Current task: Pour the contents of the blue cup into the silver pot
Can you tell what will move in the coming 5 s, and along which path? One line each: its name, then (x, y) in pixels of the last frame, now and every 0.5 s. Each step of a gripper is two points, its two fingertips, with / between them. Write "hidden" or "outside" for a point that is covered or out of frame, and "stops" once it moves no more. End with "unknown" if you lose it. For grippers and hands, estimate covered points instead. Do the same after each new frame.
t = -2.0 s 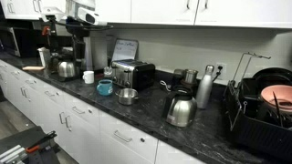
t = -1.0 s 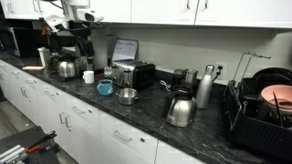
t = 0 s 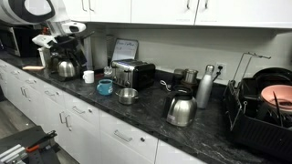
gripper: (85, 70)/(76, 66) (87, 69)/(78, 66) (88, 70)/(79, 67) (91, 80)/(83, 78) (96, 84)/(89, 81) (101, 85)/(94, 82) (101, 91)/(94, 87) (103, 91)/(95, 87) (101, 92)/(97, 90) stops

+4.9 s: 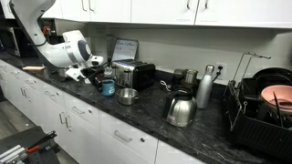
blue cup: (107, 87) (108, 85) (110, 84) (112, 82) (114, 82) (110, 82) (110, 82) (110, 82) (112, 80) stops
gripper: (101, 91)/(99, 90) (101, 89)/(100, 88) (103, 87)/(102, 86) (105, 84)/(104, 82) (107, 84)/(105, 82) (103, 83)/(102, 81) (103, 83)/(102, 81) (102, 83)/(101, 82) (104, 79)/(104, 78) stops

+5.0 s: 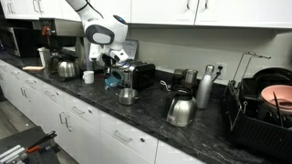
blue cup: (113, 79) (114, 80) (114, 80) (116, 79) (116, 79) (117, 79) (118, 79) stops
gripper: (105, 79)/(105, 77) (106, 79)/(107, 77) (106, 76)/(107, 74) (108, 75)/(109, 74) (108, 75)/(109, 74) (109, 76)/(111, 74) (112, 73)/(113, 72) (113, 70)/(115, 69) (114, 70)/(116, 69) (114, 69)/(116, 67) (113, 71)/(115, 69)

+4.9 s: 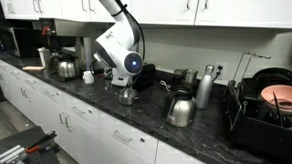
blue cup: (120, 78) (120, 78) (120, 77) (120, 77) (120, 78) (121, 79) (122, 80) (122, 81) (122, 81) (119, 81) (113, 80)
gripper: (113, 70)/(115, 69) (113, 69)/(115, 68) (114, 67)/(117, 65) (114, 67)/(117, 65) (114, 67)/(117, 65) (116, 67)/(119, 66) (121, 67)/(124, 66) (121, 67)/(124, 66) (119, 69)/(122, 68) (114, 72)/(117, 71) (106, 73)/(108, 72)

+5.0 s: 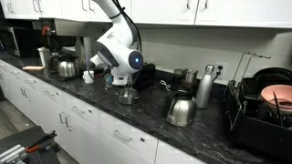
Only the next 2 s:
blue cup: (113, 80) (103, 81) (99, 87) (102, 87) (106, 88)
gripper: (106, 73)/(108, 72) (95, 78)/(97, 75) (90, 87)/(91, 84) (91, 88)/(90, 87) (103, 93)/(101, 91)

